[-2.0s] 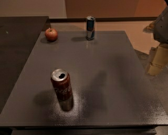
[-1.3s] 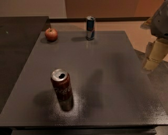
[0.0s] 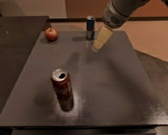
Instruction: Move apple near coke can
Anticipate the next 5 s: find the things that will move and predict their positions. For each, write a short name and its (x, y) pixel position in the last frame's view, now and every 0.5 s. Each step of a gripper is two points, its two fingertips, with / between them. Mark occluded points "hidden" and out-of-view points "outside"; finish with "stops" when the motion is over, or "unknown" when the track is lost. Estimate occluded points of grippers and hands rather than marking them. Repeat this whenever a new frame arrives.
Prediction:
robot gripper with tan fingers: (94, 50)/(104, 14) (80, 46)/(92, 13) (69, 43)/(82, 13) (60, 42)/(74, 14) (50, 43)/(64, 18) (49, 43)/(62, 19) (45, 42)/(57, 21) (44, 40)/(56, 23) (43, 39)/(54, 25) (43, 39)/(53, 26) (43, 38)/(51, 28)

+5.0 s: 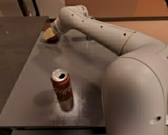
red apple: (51, 35) (52, 33) (53, 31) (55, 29) (55, 29) (56, 35) (57, 41) (63, 46) (69, 51) (73, 55) (73, 60)
robot gripper with tan fingers: (43, 38)/(51, 28) (46, 36)/(52, 28) (48, 34)/(53, 27) (48, 32)/(54, 24) (49, 32)/(54, 25) (49, 38)/(54, 30) (50, 45)/(56, 36) (57, 51)/(63, 40) (63, 56)/(69, 44) (67, 62)/(74, 49) (68, 67)/(74, 54)

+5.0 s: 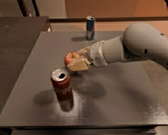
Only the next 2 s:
red apple: (73, 60) (68, 66) (66, 70) (65, 73) (65, 76)
red Coca-Cola can: (62, 84) (61, 85) (58, 88) (57, 91) (56, 92)
robot gripper with tan fingers: (68, 67)/(74, 54) (63, 73)/(70, 59) (61, 78)/(67, 63) (60, 82)/(67, 66) (60, 84)/(67, 69)

